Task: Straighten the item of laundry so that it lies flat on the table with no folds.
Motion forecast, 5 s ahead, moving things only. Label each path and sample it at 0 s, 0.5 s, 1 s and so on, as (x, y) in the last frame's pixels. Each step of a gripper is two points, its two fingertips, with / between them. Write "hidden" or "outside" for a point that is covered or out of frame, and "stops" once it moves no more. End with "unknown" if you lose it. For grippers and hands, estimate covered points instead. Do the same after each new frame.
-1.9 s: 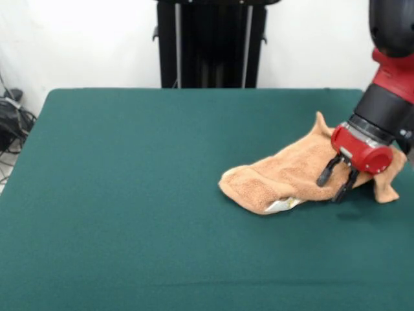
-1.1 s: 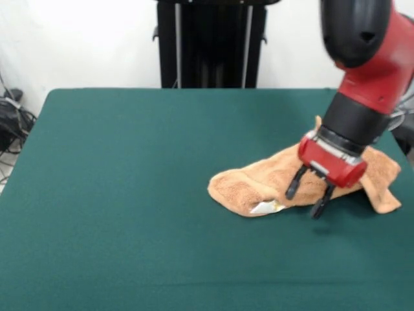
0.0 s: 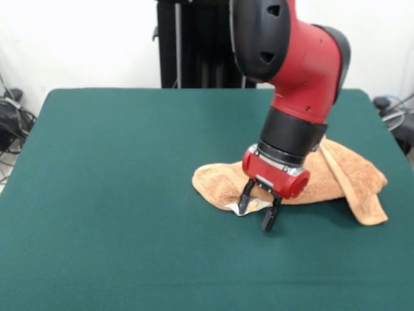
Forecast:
orange towel: (294, 176) (292, 176) (277, 182) (257, 189) (237, 195) (239, 194) (250, 192) (272, 184) (285, 179) (285, 178) (281, 180)
black two-finger robot gripper: (241, 213)/(266, 230) (238, 215)/(263, 232) (220, 220)/(248, 235) (193, 223)/(222, 236) (169, 222)/(199, 235) (176, 212)/(207, 225) (202, 191)/(233, 205) (242, 180)/(273, 193) (262, 179)/(293, 192) (263, 180)/(293, 193) (250, 171)/(281, 184)

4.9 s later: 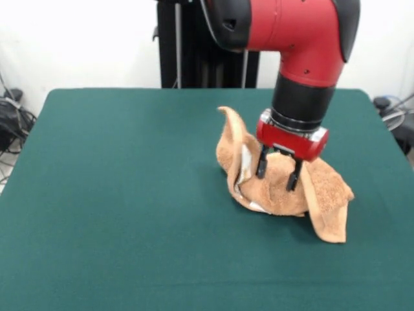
orange towel: (283, 179) (271, 184) (262, 187) (262, 187) (262, 187) (262, 187) (262, 187) (261, 190) stops
black two-finger robot gripper: (259, 178)/(290, 190) (214, 147)/(245, 162) (176, 121)/(207, 137) (185, 117)/(219, 133) (226, 129)/(261, 142) (257, 144)/(291, 154) (271, 176)/(303, 185) (272, 188)/(303, 197) (272, 193)/(302, 203) (272, 194)/(301, 204) (272, 193)/(300, 205)

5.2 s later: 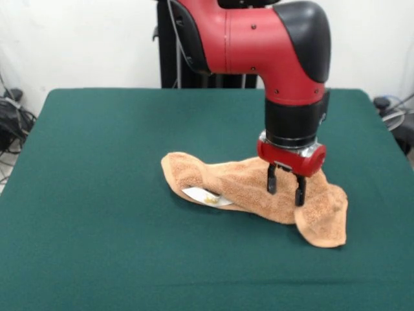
orange towel: (261, 192) (262, 192) (275, 189) (291, 186) (294, 184) (294, 184) (294, 184) (294, 184) (293, 187) (305, 198) (320, 205)
black two-finger robot gripper: (272, 193)/(299, 205) (272, 191)/(299, 204) (285, 188)/(313, 200) (303, 184)/(332, 195) (316, 167)/(347, 178) (324, 129)/(357, 140) (320, 139)/(353, 151) (305, 170)/(337, 182) (305, 205)/(335, 217) (318, 218)/(349, 229) (334, 227)/(367, 237)

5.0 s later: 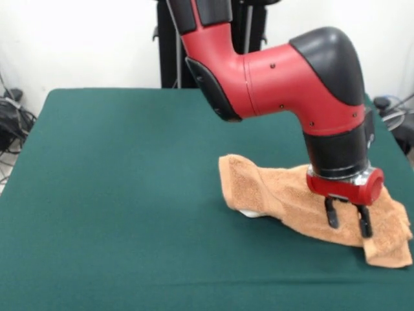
orange towel: (320, 205) (325, 203) (334, 184) (332, 172) (313, 171) (286, 168) (250, 164) (216, 161) (210, 160) stops
black two-finger robot gripper: (334, 227)/(367, 237) (341, 222)/(374, 231) (349, 202)/(381, 211) (345, 189)/(376, 198) (322, 187)/(351, 197) (295, 183)/(323, 194) (260, 180)/(286, 191) (226, 177)/(251, 189) (216, 169)/(243, 182) (250, 152)/(281, 164) (312, 165)/(349, 177)

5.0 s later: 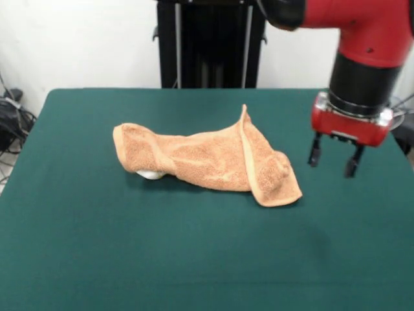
black two-finger robot gripper: (312, 165)/(349, 177) (325, 192)/(362, 202) (332, 183)/(366, 196) (373, 144)/(401, 164) (379, 161)/(406, 182) (330, 220)/(363, 240) (300, 222)/(331, 238) (336, 217)/(367, 229) (361, 213)/(390, 219) (390, 199)/(407, 205) (405, 176)/(413, 185)

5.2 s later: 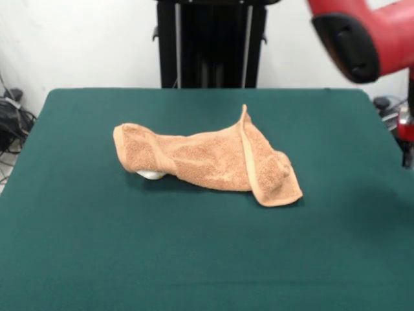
black two-finger robot gripper: (406, 168)/(413, 178) (387, 159)/(413, 171) (359, 160)/(394, 171) (319, 158)/(353, 174) (289, 145)/(321, 164) (264, 137)/(295, 159) (251, 159)/(280, 181) (250, 194)/(280, 212) (233, 199)/(259, 219) (230, 202)/(256, 221) (230, 202)/(256, 221)

